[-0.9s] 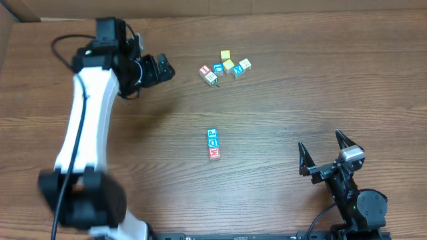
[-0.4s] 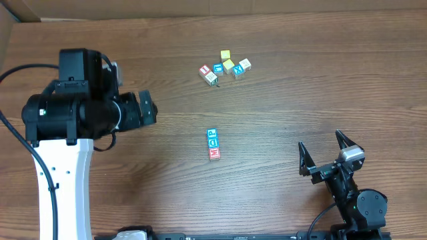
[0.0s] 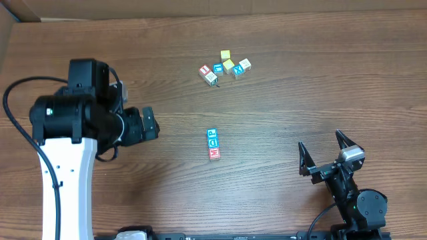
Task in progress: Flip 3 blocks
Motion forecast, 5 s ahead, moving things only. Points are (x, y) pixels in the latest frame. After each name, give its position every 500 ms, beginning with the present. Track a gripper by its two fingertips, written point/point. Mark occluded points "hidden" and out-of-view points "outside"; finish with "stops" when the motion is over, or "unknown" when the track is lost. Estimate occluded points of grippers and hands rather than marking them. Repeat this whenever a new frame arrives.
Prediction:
robot's left gripper: (119, 142)/(156, 130) (121, 151)/(158, 140) (124, 115)/(163, 113) (104, 116)/(151, 122) (96, 134)/(147, 144) (94, 137)/(147, 149) (118, 128)/(161, 137) (130, 132)/(167, 138) (133, 138)/(169, 144) stops

